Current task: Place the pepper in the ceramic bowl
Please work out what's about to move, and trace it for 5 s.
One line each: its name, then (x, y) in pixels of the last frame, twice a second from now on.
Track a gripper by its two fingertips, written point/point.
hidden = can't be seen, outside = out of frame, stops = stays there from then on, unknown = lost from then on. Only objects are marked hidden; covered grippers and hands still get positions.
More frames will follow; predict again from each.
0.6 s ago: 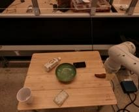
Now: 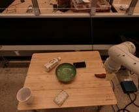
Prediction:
robot's right gripper: (106, 80)/(103, 67) (106, 80)/(103, 67) (105, 79)/(102, 67) (103, 79)/(101, 67) (101, 79)/(99, 68) (100, 79)/(98, 68) (98, 80)/(96, 69) (104, 80)/(101, 65) (115, 79)/(112, 65) (111, 78)/(109, 66) (111, 77)/(109, 67)

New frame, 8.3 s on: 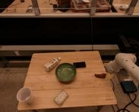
dark red pepper: (102, 76) (102, 76) (102, 76) (101, 75) (101, 75) (101, 74) (101, 73) (100, 73) stops
robot's right gripper: (104, 79)/(102, 66) (105, 79)/(103, 66) (103, 80)/(101, 68) (103, 80)/(101, 67) (102, 79)/(100, 69) (98, 76)/(97, 70) (96, 72)/(95, 70) (87, 70)/(87, 68) (89, 71)/(88, 64) (101, 72)/(101, 60) (106, 74)/(106, 62)

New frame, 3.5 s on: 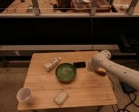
robot's right gripper: (87, 70)/(87, 68) (89, 71)/(88, 64) (101, 72)/(101, 60) (106, 74)/(106, 62) (102, 75)/(101, 64) (100, 78)/(101, 66) (100, 79)/(100, 68) (99, 79)/(99, 68) (98, 79)/(98, 68) stops

